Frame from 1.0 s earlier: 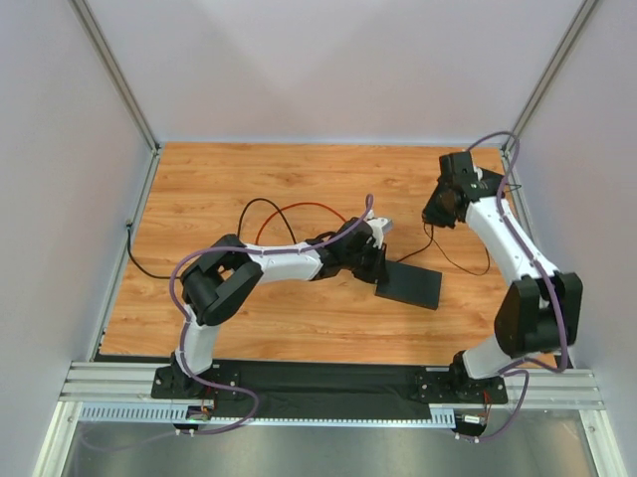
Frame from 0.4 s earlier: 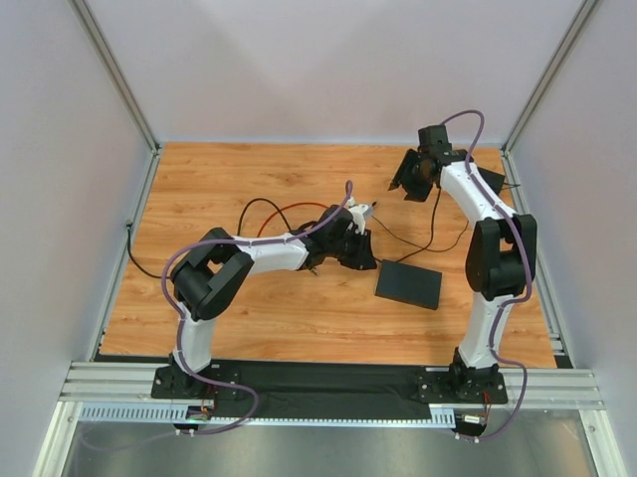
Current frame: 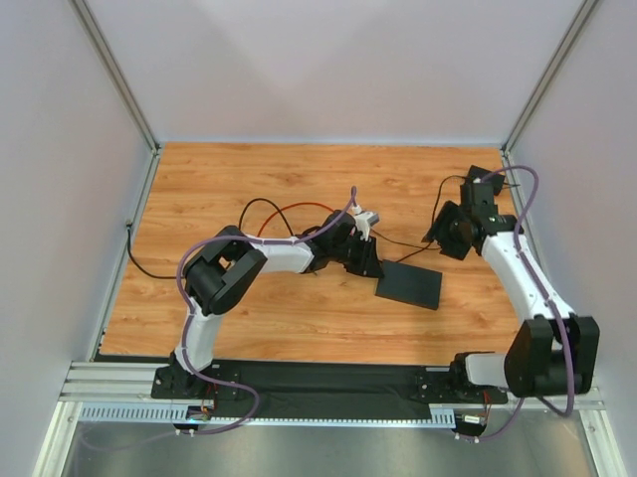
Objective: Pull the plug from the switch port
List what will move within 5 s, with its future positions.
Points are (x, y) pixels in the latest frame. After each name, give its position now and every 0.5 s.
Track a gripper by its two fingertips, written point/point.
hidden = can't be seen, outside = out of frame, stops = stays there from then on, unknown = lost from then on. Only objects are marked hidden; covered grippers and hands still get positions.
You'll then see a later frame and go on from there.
flat black network switch: (408, 285) (420, 286) (424, 287) (425, 287) (400, 288) (386, 291) (384, 292) (384, 292) (391, 297) (395, 298) (396, 297)
robot's left gripper: (380, 275)/(384, 276) (390, 279)/(394, 280) (394, 286)/(397, 286) (394, 286)/(397, 286) (389, 263)/(391, 263) (363, 253)/(371, 256) (351, 298)/(360, 299) (363, 287)/(372, 287) (381, 278)/(388, 279) (401, 276)/(407, 277) (364, 242)/(375, 245)
robot's right gripper: (426, 240)/(442, 251) (446, 276)/(460, 289) (444, 281)/(458, 294) (445, 285)/(456, 296) (419, 298)/(429, 306) (398, 286)/(422, 296) (394, 281)/(418, 289) (390, 300)/(407, 307) (385, 317)/(395, 322) (380, 317)/(391, 323) (384, 305)/(399, 311)

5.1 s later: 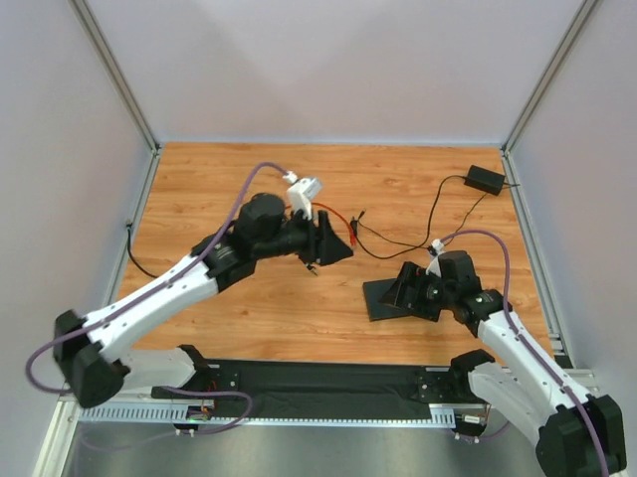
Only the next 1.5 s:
robot's left gripper: (340, 247)/(352, 251) (267, 303)/(281, 306) (284, 312)/(293, 314) (287, 310)/(294, 314)
robot's right gripper: (381, 301)/(403, 310) (384, 294)/(409, 304) (393, 281)/(409, 287) (396, 277)/(411, 286)

